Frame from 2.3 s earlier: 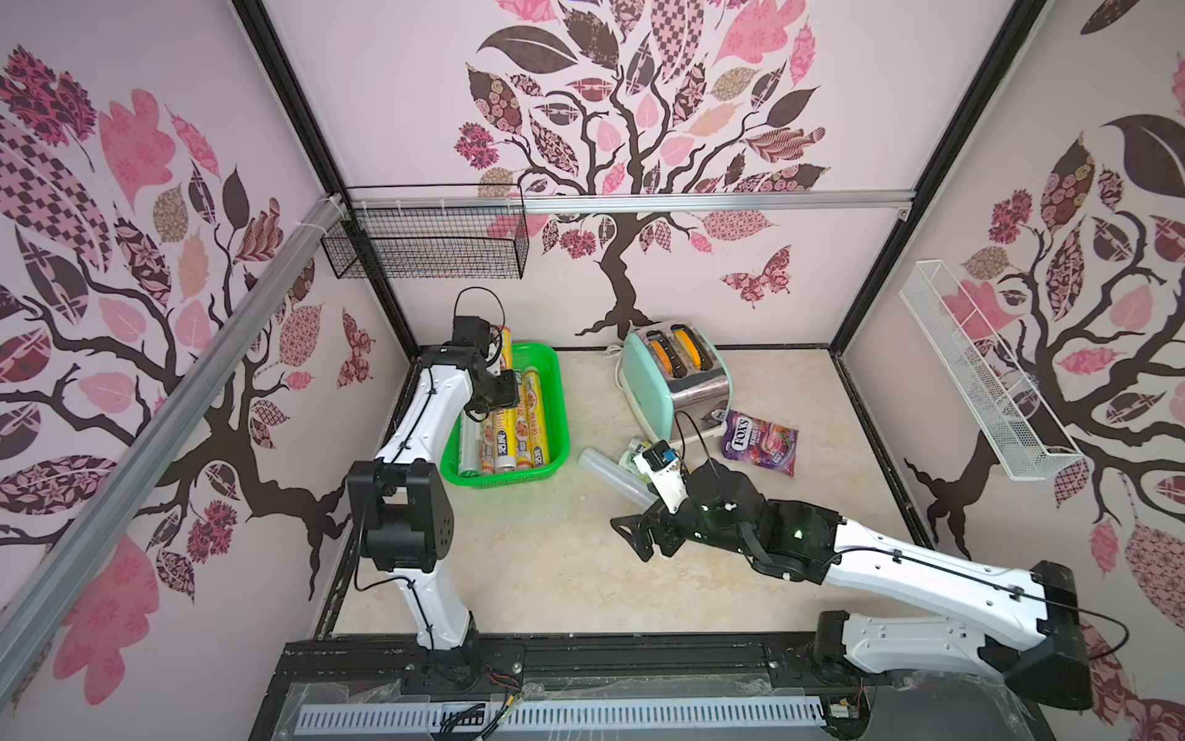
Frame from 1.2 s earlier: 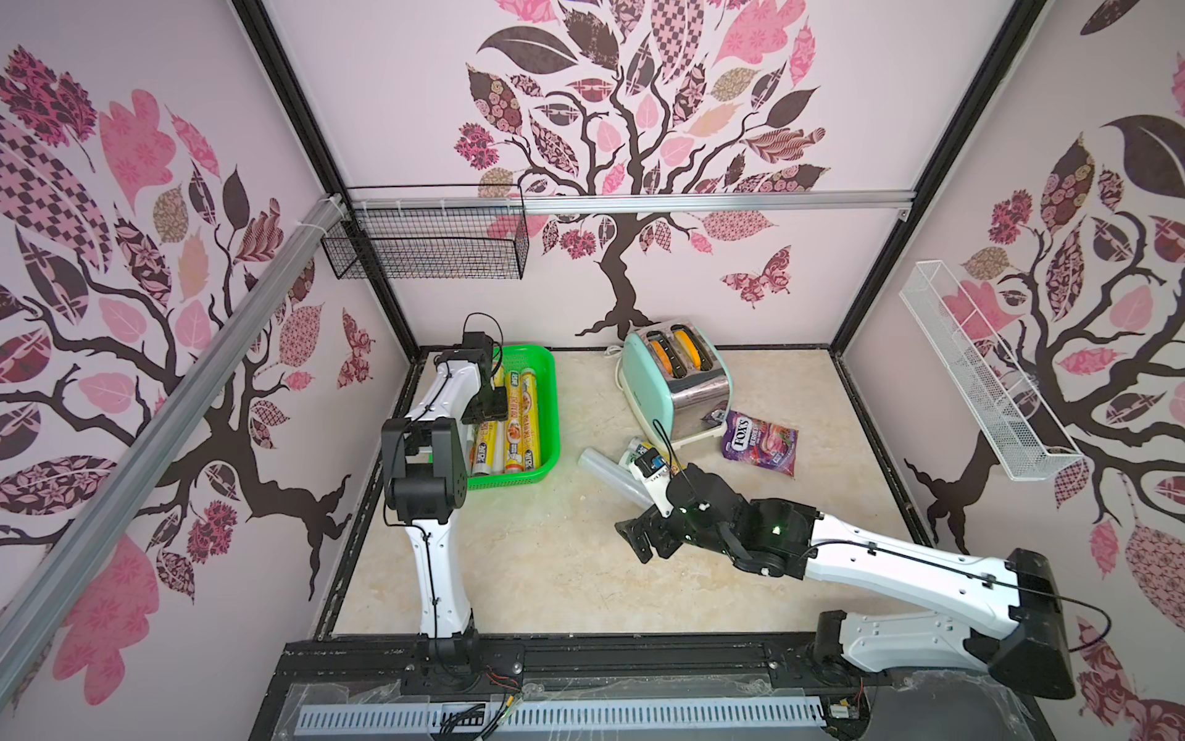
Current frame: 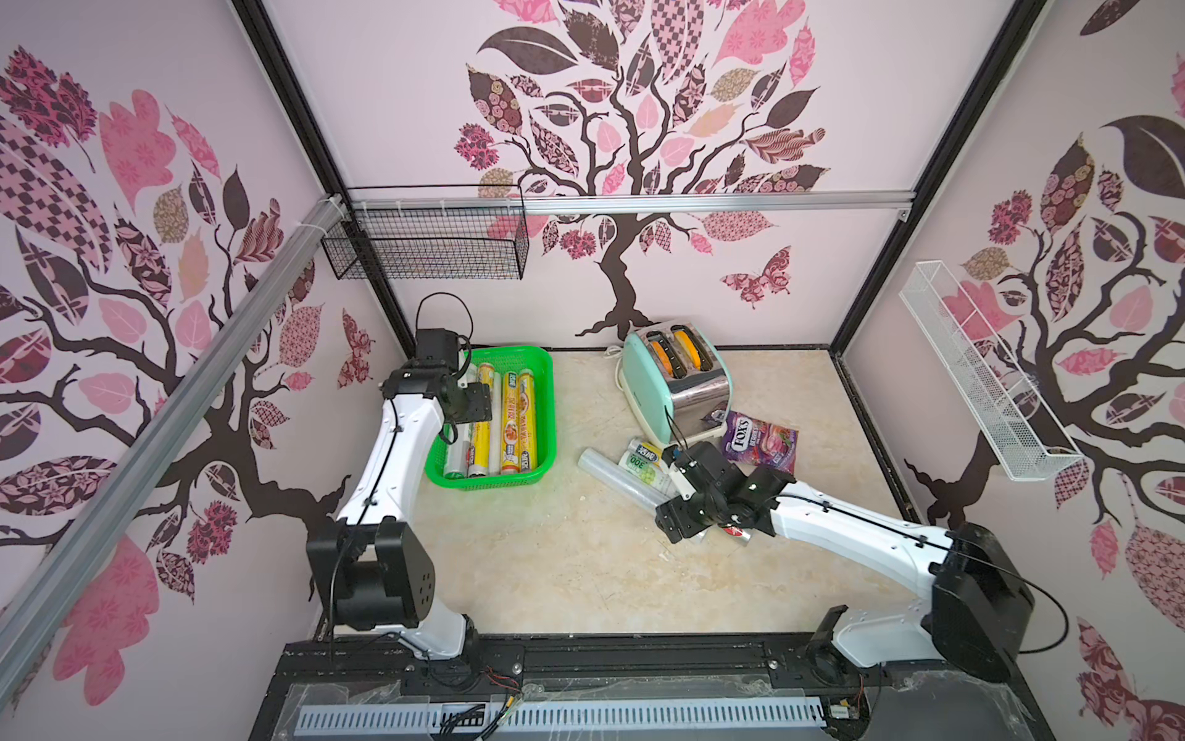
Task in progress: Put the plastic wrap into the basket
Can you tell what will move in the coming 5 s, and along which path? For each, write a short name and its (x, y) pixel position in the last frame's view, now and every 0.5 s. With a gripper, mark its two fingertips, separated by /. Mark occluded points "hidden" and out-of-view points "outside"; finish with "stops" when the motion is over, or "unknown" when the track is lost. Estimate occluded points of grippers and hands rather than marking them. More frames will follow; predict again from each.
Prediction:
plain white plastic wrap roll: (639, 493) (636, 495) (626, 506) (628, 509) (628, 469) (598, 426) (563, 426) (554, 421) (552, 409) (548, 409) (539, 416)
robot's left gripper: (448, 411)/(485, 407) (449, 458)/(499, 460) (433, 467)/(485, 474) (433, 463)/(485, 472) (476, 428)/(521, 428) (524, 414)/(551, 400) (549, 413)/(578, 411) (555, 418)/(578, 414) (557, 416)/(577, 414) (555, 417)/(572, 416) (539, 422)/(559, 420)
robot's right gripper: (657, 523)/(691, 504) (654, 533)/(681, 515) (625, 540)/(645, 522) (632, 546)/(649, 534) (619, 497)/(638, 489) (582, 456)/(599, 450) (541, 462)/(557, 455) (536, 455)/(553, 450) (536, 438)/(555, 431) (530, 439)/(556, 429) (552, 457)/(589, 430)

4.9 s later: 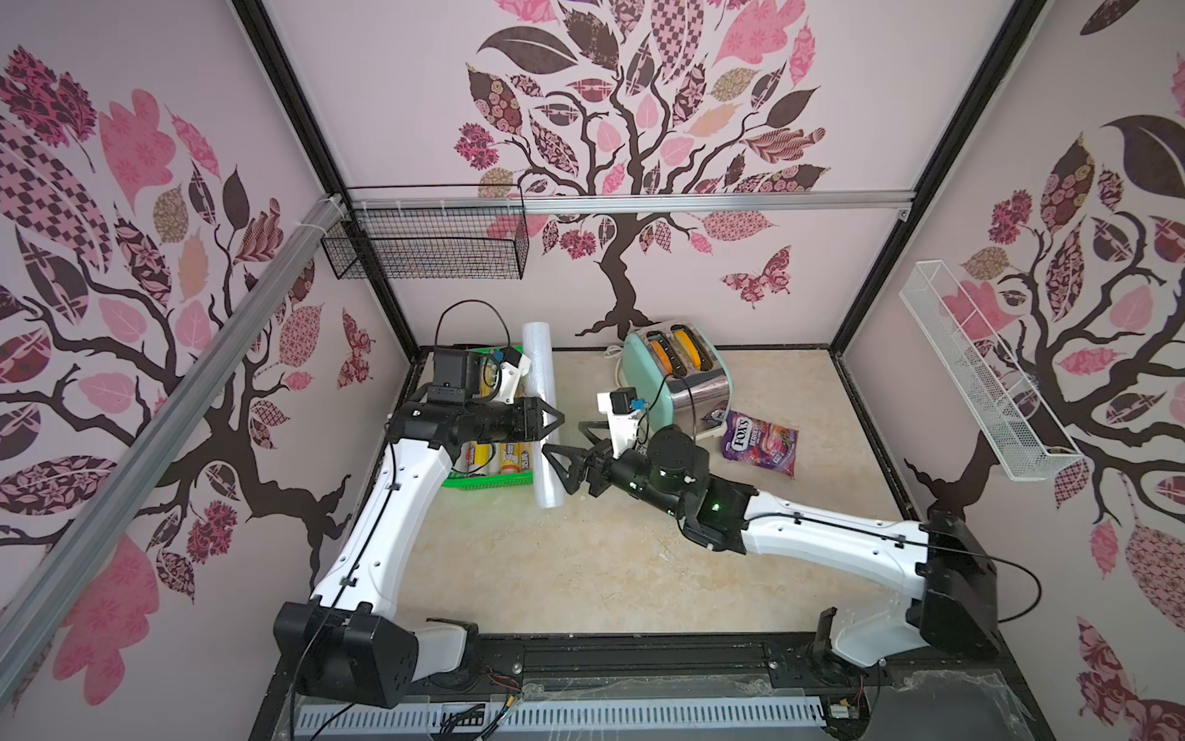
plain white plastic wrap roll: (542, 415) (523, 413) (504, 402) (498, 410) stops
green-labelled plastic wrap roll: (685, 498) (685, 498) (685, 498) (685, 498) (685, 498) (685, 498) (685, 498) (681, 502) (663, 519) (649, 517) (645, 472)
robot's left gripper: (543, 421)/(562, 419) (513, 414)/(536, 413) (495, 405)/(518, 405) (485, 412)/(508, 412) (483, 416)/(508, 416) (477, 415)/(506, 415) (479, 434)/(515, 437) (488, 465)/(526, 475) (488, 475)/(526, 485) (486, 469)/(525, 479) (495, 424)/(535, 431)
robot's right gripper: (543, 449)/(578, 427) (593, 498)/(627, 459) (619, 517)/(655, 480) (638, 516)/(677, 481) (647, 505)/(689, 476) (647, 513)/(687, 486) (671, 509)/(709, 493) (674, 520)/(707, 511) (649, 537)/(670, 531) (645, 539)/(662, 533) (638, 487)/(652, 484)

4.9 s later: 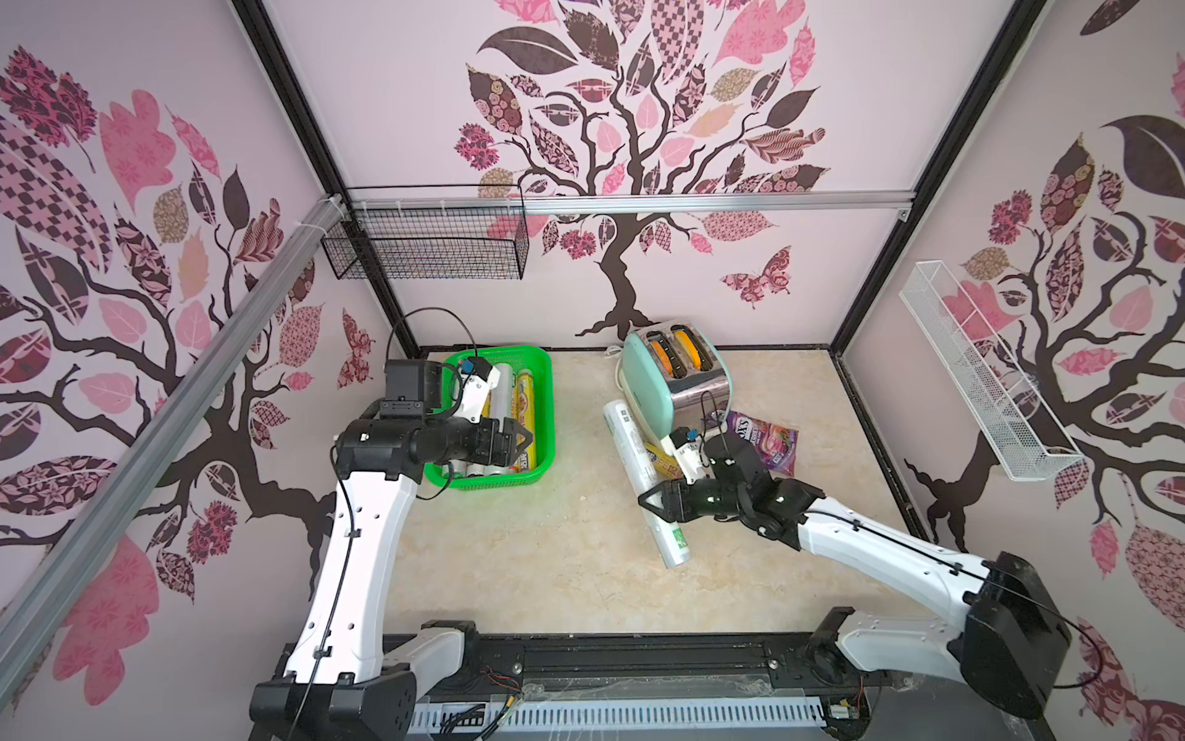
green-labelled plastic wrap roll: (646, 482) (639, 432) (615, 419) (590, 413) (580, 409) (570, 406) (550, 400) (522, 397) (519, 407) stops
robot's left gripper: (491, 432)/(531, 438) (528, 401)/(558, 402) (576, 398)/(590, 396) (588, 407)/(600, 403) (591, 407)/(598, 404) (578, 405)/(591, 401) (548, 402)/(568, 399) (512, 392)/(534, 388) (509, 408)/(530, 405) stops
robot's right gripper: (639, 500)/(654, 495) (630, 447)/(640, 444) (603, 443)/(608, 439) (583, 431)/(585, 428) (571, 429)/(573, 428) (565, 434)/(572, 433) (596, 466)/(627, 451) (638, 515)/(677, 495) (650, 525)/(689, 505) (651, 524)/(691, 505) (661, 521)/(704, 503)

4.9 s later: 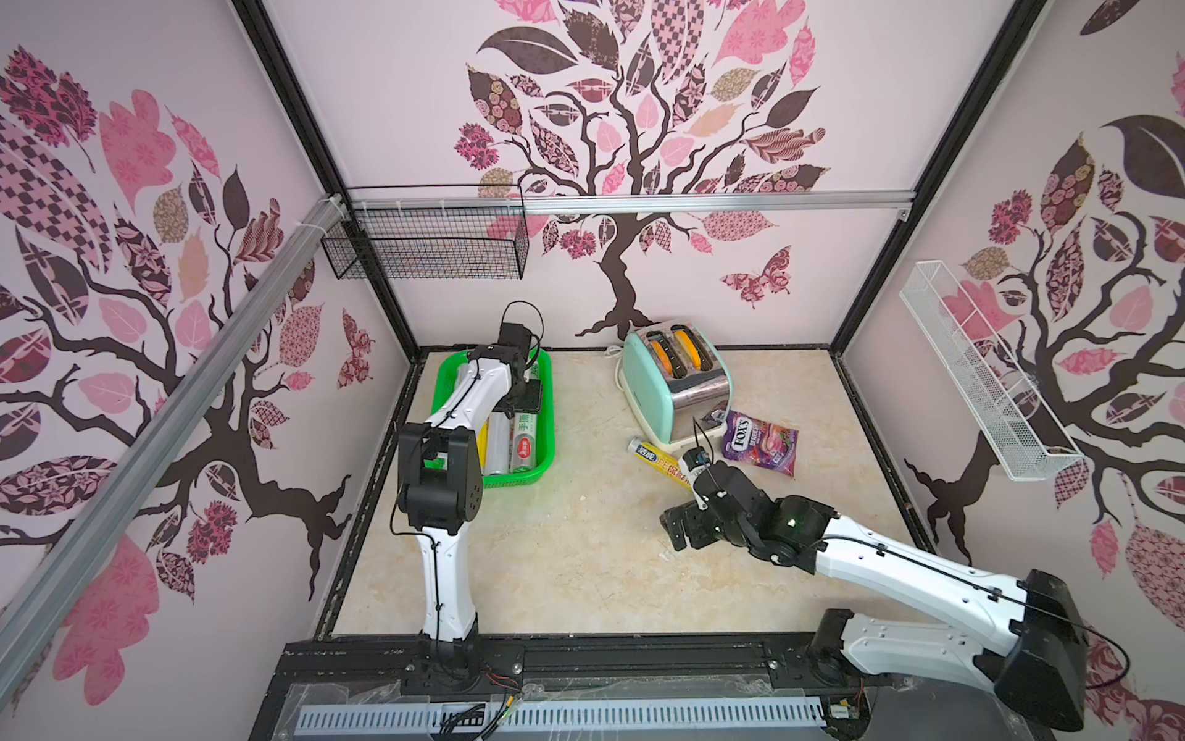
yellow plastic wrap roll: (483, 419) hidden (459, 421) stops
green-labelled plastic wrap roll: (524, 415) (506, 413) stops
yellow plastic wrap roll with red end: (694, 482) (694, 482) (694, 482) (694, 482) (677, 494) (654, 505) (630, 484) (620, 433) (592, 416) (571, 412) (558, 417)
robot's left gripper: (505, 406)/(531, 408) (490, 408)/(511, 406) (488, 401)/(516, 397) (446, 435)/(484, 424) (437, 455)/(481, 444) (438, 450)/(481, 438) (464, 445)/(499, 428) (519, 418)/(545, 402) (557, 409)/(581, 400) (569, 414)/(587, 405) (569, 417)/(580, 414)
robot's right gripper: (662, 520)/(705, 502) (659, 522)/(701, 506) (680, 511)/(724, 495) (693, 497)/(733, 483) (670, 514)/(701, 499) (655, 541)/(675, 527) (633, 520)/(649, 513) (612, 470)/(624, 467) (579, 456)/(588, 454) (553, 451)/(562, 451) (544, 452)/(555, 453)

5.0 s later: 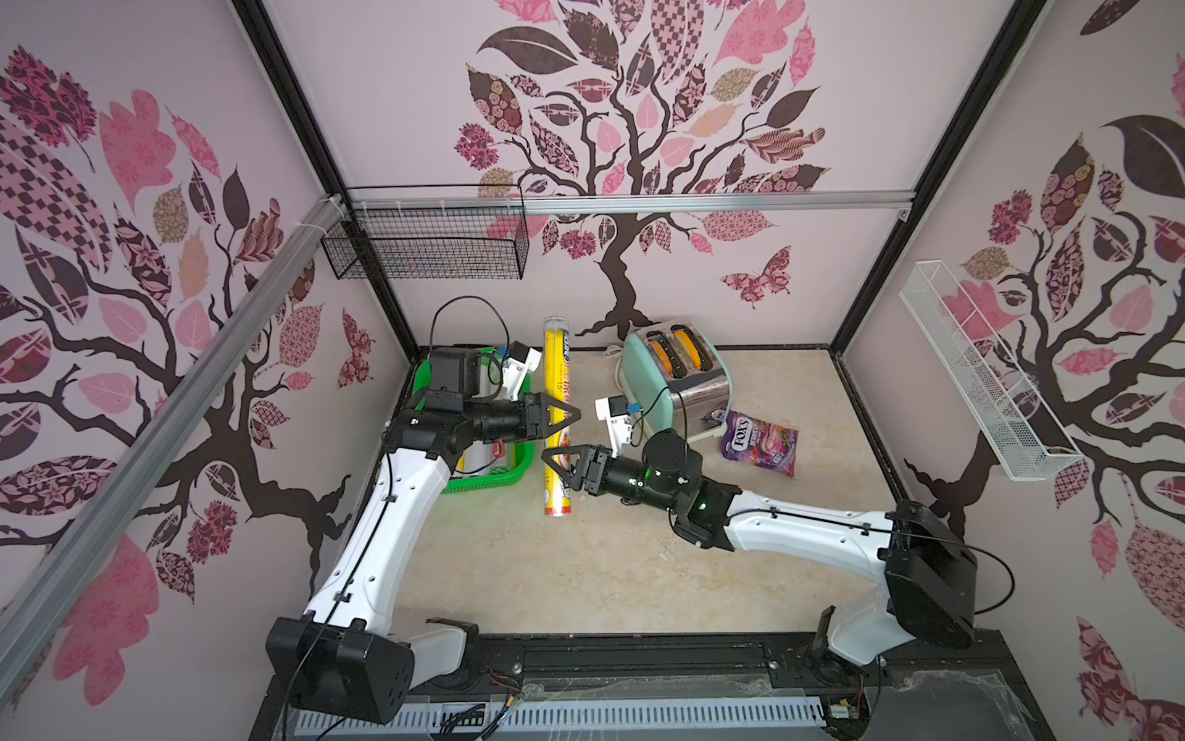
green-labelled plastic wrap roll: (500, 415) (500, 415) (500, 415) (500, 415) (500, 415) (500, 415) (500, 415) (500, 415) (500, 415) (505, 417) (523, 424)
yellow plastic wrap roll with red end: (557, 417) (536, 417) (500, 402) (489, 405) (487, 411) (482, 415) (483, 415) (483, 415) (483, 415) (488, 417) (506, 424)
robot's left gripper: (568, 418)/(580, 415) (546, 420)/(562, 419) (485, 399)/(504, 397) (482, 401)/(499, 400) (478, 416)/(501, 412) (467, 427)/(489, 423) (470, 427)/(498, 420) (415, 444)/(449, 433) (362, 460)/(399, 452) (389, 449)/(416, 446) (413, 454)/(420, 454)
robot's right gripper: (544, 453)/(556, 453) (564, 491)/(590, 473) (605, 510)/(638, 482) (612, 518)/(643, 490) (622, 515)/(655, 489) (602, 507)/(640, 487) (573, 482)/(613, 468) (546, 469)/(579, 459) (559, 480)/(590, 470) (575, 481)/(605, 470) (576, 482)/(607, 471)

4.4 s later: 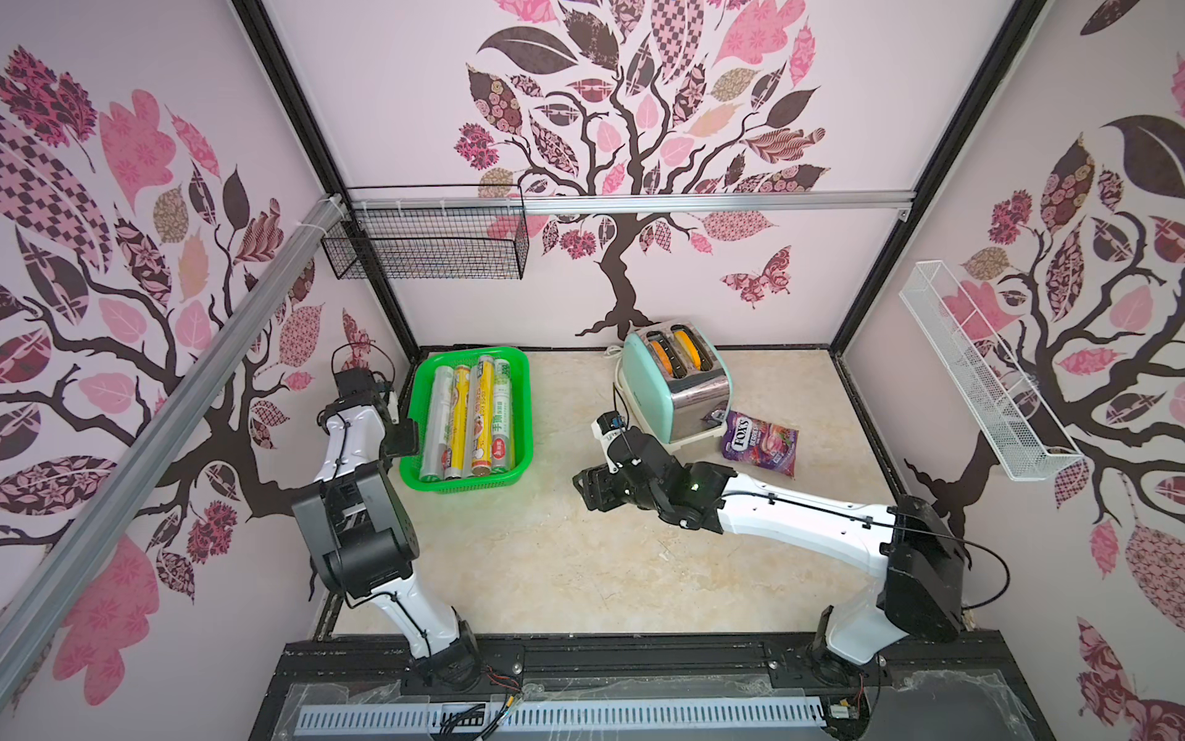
green plastic basket: (468, 419) (485, 425) (502, 431) (537, 442) (583, 455) (592, 458) stops
yellow plastic wrap roll: (459, 421) (476, 427) (493, 433) (525, 444) (567, 458) stops
plain white plastic wrap roll: (472, 421) (489, 427) (506, 433) (540, 443) (585, 457) stops
green-labelled plastic wrap roll: (500, 415) (518, 422) (537, 429) (573, 438) (620, 450) (629, 452) stops
yellow plastic wrap roll with red end: (483, 415) (501, 422) (519, 429) (555, 439) (603, 451) (613, 454) stops
silver-grey wrap roll: (439, 422) (455, 429) (471, 435) (503, 446) (545, 462) stops
robot's left gripper: (381, 451)/(413, 446) (407, 455)/(419, 454) (429, 460)/(436, 459) (486, 484)/(494, 483) (529, 494)/(542, 495) (510, 452)/(541, 462) (463, 446)/(507, 447) (469, 469)/(510, 470) (474, 454)/(516, 455) (467, 446)/(511, 445) (464, 444)/(508, 443)
robot's right gripper: (574, 481)/(604, 470) (576, 482)/(606, 471) (587, 490)/(619, 478) (617, 481)/(650, 471) (663, 468)/(699, 461) (729, 425)/(782, 423) (793, 414)/(852, 421) (782, 450)/(832, 458) (762, 441)/(807, 447) stops

